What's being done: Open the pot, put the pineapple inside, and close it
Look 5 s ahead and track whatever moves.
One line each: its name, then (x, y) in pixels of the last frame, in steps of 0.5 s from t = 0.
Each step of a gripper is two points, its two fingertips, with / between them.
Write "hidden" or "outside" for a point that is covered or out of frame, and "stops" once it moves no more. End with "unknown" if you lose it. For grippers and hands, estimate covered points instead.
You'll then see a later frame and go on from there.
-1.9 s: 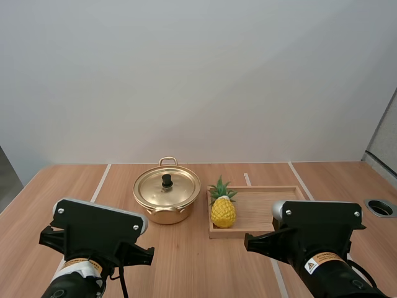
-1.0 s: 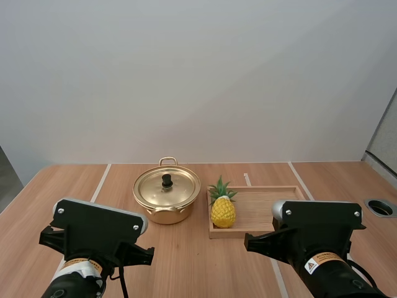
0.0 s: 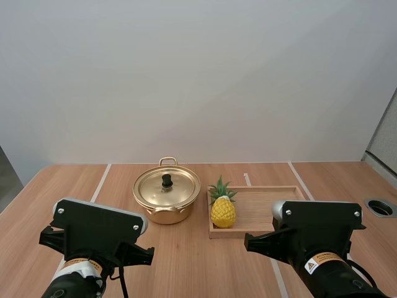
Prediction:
left gripper: (109, 212)/(114, 212) (109, 212)/(114, 212) (109, 212)/(114, 212) (99, 184)/(105, 185) (83, 137)/(91, 138) (68, 91)/(77, 92) (68, 49)/(77, 51) (69, 7)/(76, 9) (92, 29)/(98, 31) (116, 60)/(122, 62) (131, 87)/(138, 89)
right gripper: (285, 210)/(290, 210) (285, 210)/(290, 210) (285, 210)/(290, 210) (293, 184)/(299, 183) (306, 140)/(312, 140) (318, 97)/(326, 96) (321, 55)/(329, 53) (324, 12)/(331, 11) (314, 26)/(321, 25) (308, 35)/(315, 34) (307, 40)/(314, 39)

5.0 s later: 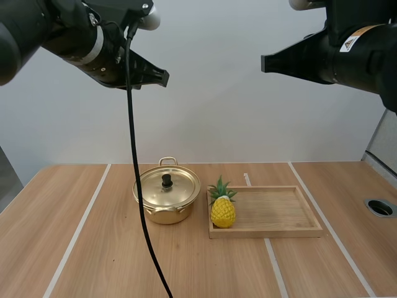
gold pot lid with black knob: (167, 186) (167, 186) (167, 186) (167, 186) (167, 186) (167, 186) (167, 186) (167, 186) (167, 186) (166, 171) (164, 146)
left gripper: (131, 87)/(138, 89) (140, 107)/(147, 109) (140, 123)/(157, 127) (141, 140)/(167, 145) (148, 156)/(175, 162) (151, 170)/(177, 175) (152, 179)/(177, 184) (152, 181)/(177, 187) (152, 182)/(177, 188) (154, 169)/(174, 173) (155, 146)/(170, 149)
right gripper: (307, 40)/(314, 39) (306, 42)/(313, 40) (306, 46)/(313, 44) (305, 49)/(312, 47) (304, 51)/(311, 49) stops

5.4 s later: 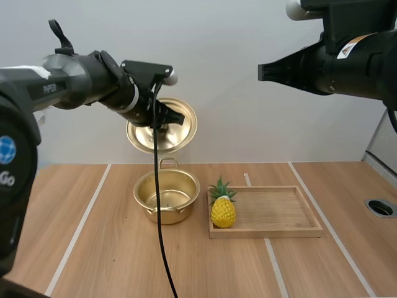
gold pot lid with black knob: (162, 125) (138, 81) (115, 36) (96, 0) stops
right gripper: (303, 52)/(310, 50) (296, 62)/(303, 61) (289, 73)/(296, 72) (280, 86)/(288, 85) (266, 104)/(276, 104) (251, 122)/(265, 123) (239, 140)/(256, 140) (235, 156)/(258, 154) (231, 171)/(260, 167) (224, 188)/(255, 184) (215, 207)/(244, 204)

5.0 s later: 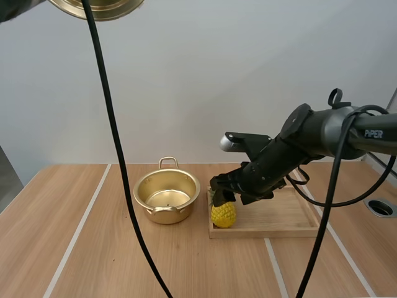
yellow toy pineapple: (223, 205) (223, 205) (223, 205) (223, 205) (224, 205) (221, 163) (242, 86) (231, 90) (220, 94) (191, 115) (169, 140)
right gripper: (215, 207)/(244, 204) (212, 211)/(240, 209) (211, 214)/(238, 213) (210, 217)/(238, 215) (210, 219)/(239, 215) (208, 179)/(235, 174) (231, 116)/(259, 110) (223, 120)/(249, 114) (216, 124)/(240, 118) (187, 145)/(208, 137) (165, 168)/(183, 160)

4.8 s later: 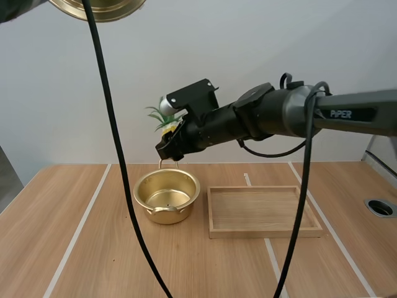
yellow toy pineapple: (171, 130) (165, 156) (161, 175) (164, 185) (165, 188) (167, 189) (167, 190) (167, 190) (167, 191) (167, 192) (170, 195)
right gripper: (167, 160)/(186, 151) (160, 181)/(178, 174) (154, 198)/(174, 191) (157, 207)/(177, 198) (158, 208)/(179, 199) (158, 208)/(179, 199) (158, 208)/(181, 199) (156, 208)/(182, 199) (156, 208)/(182, 199) (156, 208)/(182, 199) (159, 202)/(175, 199)

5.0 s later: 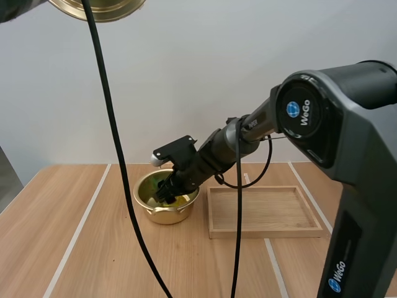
right gripper: (159, 202)/(175, 199) (158, 172)/(171, 171) (190, 135)/(200, 134) (230, 96)/(238, 94) (263, 61)/(270, 59) (269, 54)/(275, 53) (277, 89)/(284, 87) (282, 117)/(289, 115) (282, 138)/(289, 136) (285, 158)/(291, 156) (283, 192)/(288, 191)

